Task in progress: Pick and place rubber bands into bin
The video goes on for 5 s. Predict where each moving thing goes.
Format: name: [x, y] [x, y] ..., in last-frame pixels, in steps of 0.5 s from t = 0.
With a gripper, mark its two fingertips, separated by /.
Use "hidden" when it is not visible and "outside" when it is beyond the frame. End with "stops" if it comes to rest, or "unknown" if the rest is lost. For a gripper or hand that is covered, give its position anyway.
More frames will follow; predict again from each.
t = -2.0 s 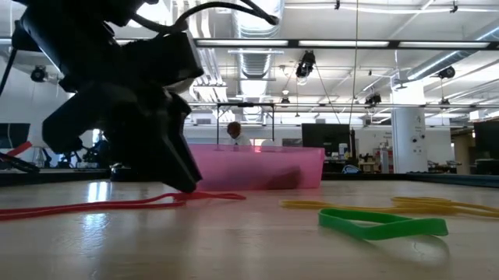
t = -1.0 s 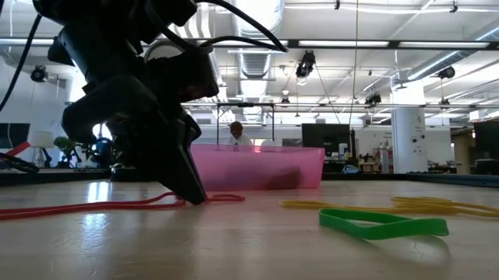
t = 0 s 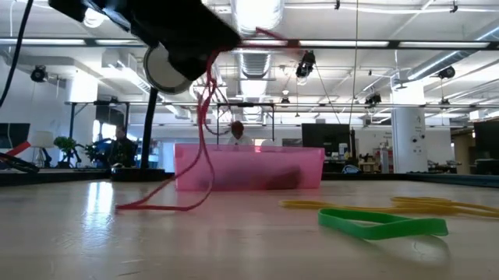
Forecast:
red rubber band: [237, 76] [210, 48] [226, 100] [245, 124] [242, 151] hidden hidden hidden hidden hidden hidden
red rubber band: [181, 167] [187, 201] [161, 220] stops
robot's left gripper: [239, 44]/[239, 44] outside [255, 73]/[255, 73] [248, 106]/[248, 106] [235, 123]/[237, 123] [230, 96]/[224, 87] [201, 76]/[185, 63] [200, 81]/[184, 70] [200, 82]/[184, 70] [200, 81]/[184, 70] [194, 89]/[178, 78]
robot's right gripper: outside outside outside outside outside [396, 37]/[390, 40] [478, 130]/[458, 133] outside outside outside [368, 118]/[368, 118]

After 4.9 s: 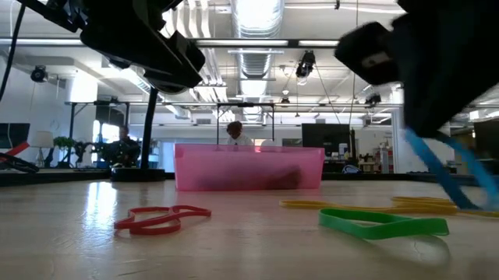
blue rubber band: [455, 171] [296, 114] [267, 123] [271, 129] hidden hidden hidden hidden hidden hidden hidden
robot's left gripper: [198, 84]/[183, 72] [180, 107]/[164, 98] [154, 128]/[135, 120] [152, 129]/[134, 120] [153, 132]/[135, 123] [153, 205]/[135, 205] [161, 199]/[142, 197] [186, 173]/[165, 169] [199, 183]/[176, 184] [205, 225]/[181, 231] [167, 251]/[142, 257]
robot's right gripper: [414, 139]/[414, 139] [291, 95]/[291, 95] [267, 109]/[267, 109] [271, 121]/[271, 121] [271, 124]/[273, 120] [295, 92]/[293, 89] outside/[354, 3] [424, 1]/[415, 5] [442, 7]/[433, 11] outside/[431, 4] outside/[432, 3]

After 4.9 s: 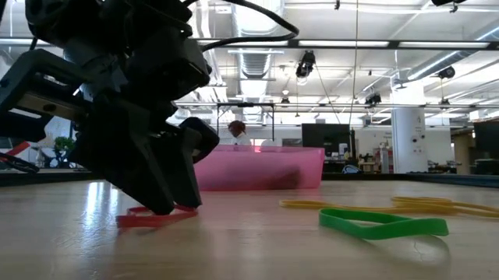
red rubber band: [155, 216] [138, 216] [165, 179] [215, 105] [222, 121] [223, 156] hidden hidden hidden hidden hidden
robot's left gripper: [175, 245]/[151, 250] [138, 266]/[128, 269] [158, 217]/[158, 217] [230, 74]/[230, 74] [228, 98]/[228, 98] [223, 135]/[224, 138] [223, 122]/[223, 126] [206, 85]/[205, 84] [195, 86]/[192, 85] stops
robot's right gripper: outside/[432, 3] outside/[432, 3] outside/[432, 3] outside/[432, 3] outside/[432, 4] [440, 2]/[432, 6] [420, 11]/[415, 13] [390, 72]/[385, 73] [394, 163]/[382, 160] [406, 207]/[392, 202] [402, 204]/[402, 204]

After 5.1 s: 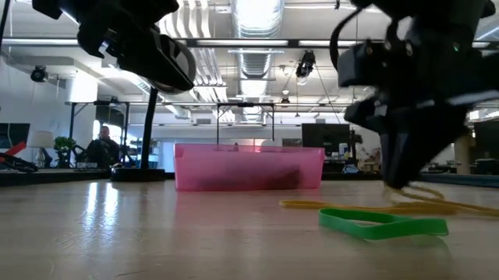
yellow rubber band: [439, 201] [360, 136] [330, 88] [299, 93] hidden hidden hidden hidden hidden hidden hidden
green rubber band: [382, 225] [382, 225] [382, 225] [382, 225] [382, 225] [382, 225] [382, 225] [382, 225] [382, 225] [360, 205] [322, 159]
yellow rubber band: [367, 208] [351, 203] [367, 208] stops
robot's left gripper: [192, 88]/[189, 87] [191, 90]/[188, 90] [191, 91]/[188, 92] [191, 92]/[188, 92] [190, 93]/[188, 93] [189, 95]/[186, 96] [188, 98]/[185, 99] [191, 95]/[188, 95] stops
robot's right gripper: [395, 193]/[394, 193] [341, 95]/[341, 95] [306, 44]/[306, 44] [278, 62]/[278, 62] [263, 110]/[263, 110] [265, 116]/[265, 117] [319, 97]/[307, 105] [338, 137]/[321, 141] [336, 215]/[316, 211] [333, 227]/[332, 226] [301, 140]/[301, 140]

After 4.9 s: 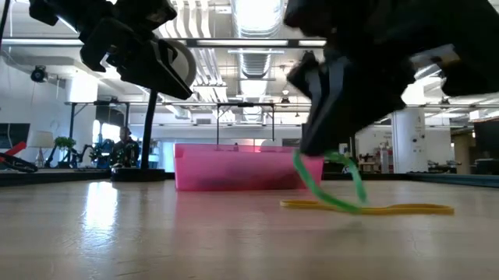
green rubber band: [331, 180] [285, 76] [275, 103] [270, 133] hidden hidden hidden hidden hidden hidden hidden
robot's left gripper: [190, 95]/[187, 96] [190, 95]/[187, 96] [190, 95]/[187, 96] [188, 99]/[185, 100] [188, 99]/[185, 100] [188, 99]/[185, 100] [208, 58]/[201, 55] [269, 98]/[260, 96] [340, 152]/[335, 154] [348, 154]/[344, 156] [357, 179]/[354, 182]
robot's right gripper: [308, 163]/[308, 163] [274, 66]/[274, 66] [272, 92]/[272, 92] [273, 132]/[273, 132] [263, 137]/[265, 135] [280, 133]/[279, 131] [336, 104]/[329, 109] [393, 132]/[386, 131] [414, 150]/[410, 147] stops

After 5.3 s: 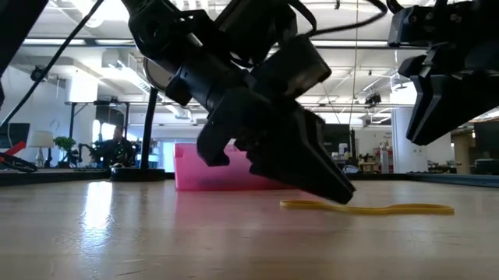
yellow rubber band: [367, 208] [366, 208] [360, 208] [367, 210] [392, 211] [368, 213] [362, 213] [347, 213] [327, 214] [315, 212] [313, 213]
robot's left gripper: [349, 192]/[346, 196] [320, 225]/[316, 229] [257, 248]/[247, 252] [282, 233]/[274, 237] [311, 218]/[304, 223] [311, 167]/[305, 169] [311, 201]/[307, 206] [265, 210]/[258, 214] [220, 242]/[209, 244] [197, 266]/[194, 266] [233, 232]/[233, 232]

